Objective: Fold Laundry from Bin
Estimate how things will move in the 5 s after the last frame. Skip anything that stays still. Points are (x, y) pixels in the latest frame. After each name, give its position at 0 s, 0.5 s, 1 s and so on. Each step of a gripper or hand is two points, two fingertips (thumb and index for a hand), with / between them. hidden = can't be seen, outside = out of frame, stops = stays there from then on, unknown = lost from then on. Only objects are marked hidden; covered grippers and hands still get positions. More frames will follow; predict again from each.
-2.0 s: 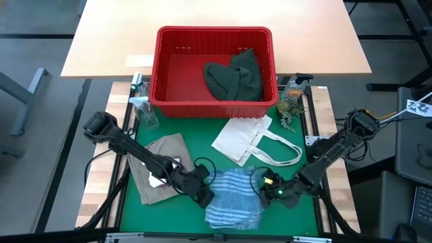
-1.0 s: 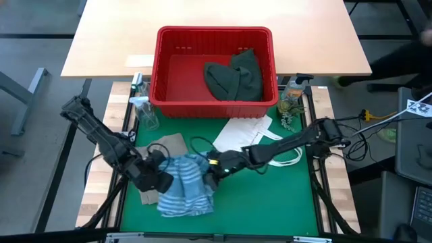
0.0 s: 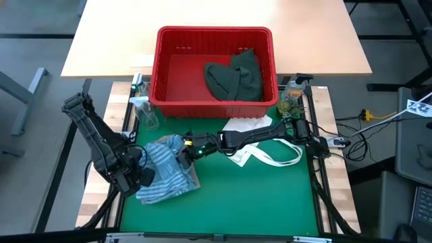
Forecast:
robot's left gripper: (139, 175)/(139, 175) (137, 173)/(139, 174) (132, 176)/(137, 178) (129, 184)/(134, 187) (138, 182)/(142, 185) (141, 176)/(145, 178) (141, 175)/(145, 178) (142, 162)/(147, 164) (142, 159)/(147, 160) (141, 162)/(145, 163) (140, 165)/(145, 167)
robot's right gripper: (173, 160)/(173, 160) (173, 157)/(174, 157) (173, 157)/(173, 157) (174, 157)/(177, 154) (178, 144)/(182, 142) (178, 148)/(180, 143) (167, 151)/(168, 144) (173, 163)/(173, 156) (176, 158)/(177, 151) stops

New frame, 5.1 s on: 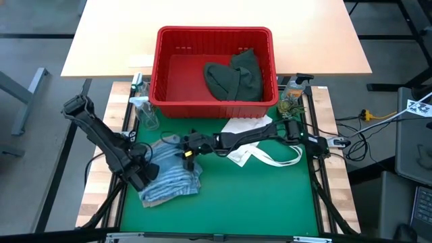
robot's left gripper: (139, 166)/(144, 168) (140, 158)/(145, 160) (141, 155)/(145, 156) (145, 164)/(150, 166) (159, 181)/(162, 184) (158, 186)/(162, 189) (159, 187)/(162, 190) (161, 199)/(164, 202) (157, 204)/(160, 208) stops
robot's right gripper: (175, 154)/(176, 148) (171, 149)/(172, 143) (175, 148)/(177, 142) (173, 151)/(174, 145) (177, 181)/(177, 173) (184, 182)/(185, 175) (184, 183)/(184, 176) (178, 199)/(177, 191) (180, 193)/(180, 186) (176, 187)/(176, 180) (181, 186)/(181, 181)

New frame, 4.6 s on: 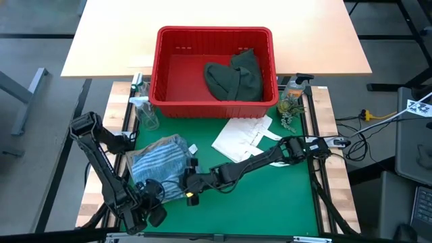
blue striped garment: (165, 170) (166, 170) (167, 171) (167, 171) (167, 171) (167, 171) (168, 172) (169, 172) (170, 173) stops
robot's left gripper: (160, 202)/(163, 206) (160, 202)/(163, 206) (160, 202)/(163, 206) (163, 201)/(166, 204) (169, 195)/(172, 198) (165, 195)/(168, 199) (159, 199)/(162, 203) (160, 198)/(162, 202) (158, 179)/(162, 183) (152, 168)/(156, 172) (156, 176)/(159, 179)
robot's right gripper: (177, 185)/(177, 178) (182, 185)/(182, 182) (192, 186)/(192, 186) (190, 185)/(189, 184) (177, 187)/(177, 186) (188, 186)/(188, 185) (188, 186)/(187, 185) (184, 183)/(184, 182) (173, 159)/(174, 158) (177, 149)/(177, 148) (176, 149)/(177, 149)

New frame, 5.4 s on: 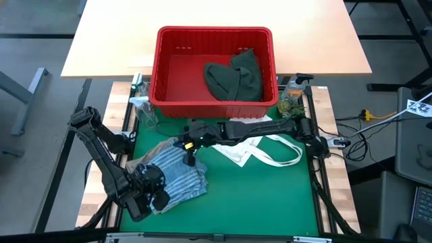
human hand: outside outside outside (257, 240)/(269, 225) (263, 218)/(283, 195) (259, 210)/(275, 188) (258, 209)/(274, 187) (256, 210)/(273, 188) (256, 211)/(272, 189) stops
robot's left gripper: (163, 182)/(166, 186) (173, 170)/(177, 173) (190, 166)/(195, 172) (199, 158)/(205, 164) (201, 152)/(206, 159) stops
robot's right gripper: (173, 145)/(173, 144) (188, 135)/(188, 134) (211, 102)/(211, 101) (230, 65)/(231, 65) (244, 44)/(249, 39) (239, 61)/(243, 56) (242, 67)/(247, 63) (242, 69)/(247, 65) (239, 69)/(243, 65) (239, 73)/(244, 69) (243, 73)/(244, 71)

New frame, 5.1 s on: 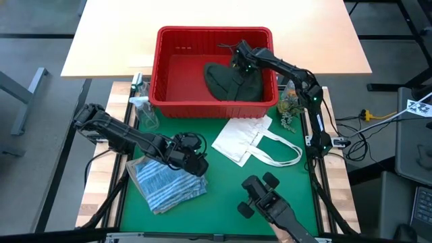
dark green garment: (235, 78) (235, 79) (234, 82) (248, 98) (269, 117) (278, 120) (284, 122) stops
human hand: (256, 213)/(269, 190) (263, 228)/(278, 202) outside outside outside outside outside outside outside outside outside
robot's left gripper: (201, 148)/(207, 155) (208, 126)/(214, 133) (215, 112)/(221, 119) (220, 122)/(224, 130) (221, 128)/(225, 137) (233, 120)/(237, 130) (240, 98)/(244, 108) (246, 95)/(250, 104) (247, 95)/(251, 104) (247, 92)/(251, 101) (247, 92)/(249, 96)
robot's right gripper: (243, 72)/(244, 72) (246, 69)/(246, 69) (245, 73)/(245, 73) (265, 87)/(265, 87) (322, 98)/(322, 98) (336, 97)/(336, 97) (335, 97)/(335, 97) (335, 97)/(335, 97) (333, 97)/(333, 97) (324, 99)/(324, 99) (322, 99)/(322, 99)

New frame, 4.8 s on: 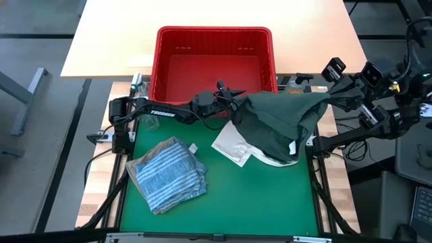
dark green garment: (281, 124) (283, 124) (286, 123) (304, 128) (300, 169) (281, 203) (254, 217) (248, 221) (242, 223) (250, 223) (291, 236)
robot's left gripper: (246, 91)/(250, 97) (248, 90)/(249, 91) (235, 84)/(236, 84) (210, 92)/(210, 92) (189, 119)/(189, 119) (162, 149)/(162, 149) (149, 177)/(149, 177) (137, 191)/(137, 191) (134, 179)/(134, 179) (122, 181)/(122, 181) (126, 197)/(126, 197)
robot's right gripper: (322, 99)/(322, 99) (330, 102)/(330, 102) (348, 109)/(348, 109) (371, 105)/(371, 105) (365, 158)/(365, 158) (405, 218)/(405, 218) outside outside outside outside outside

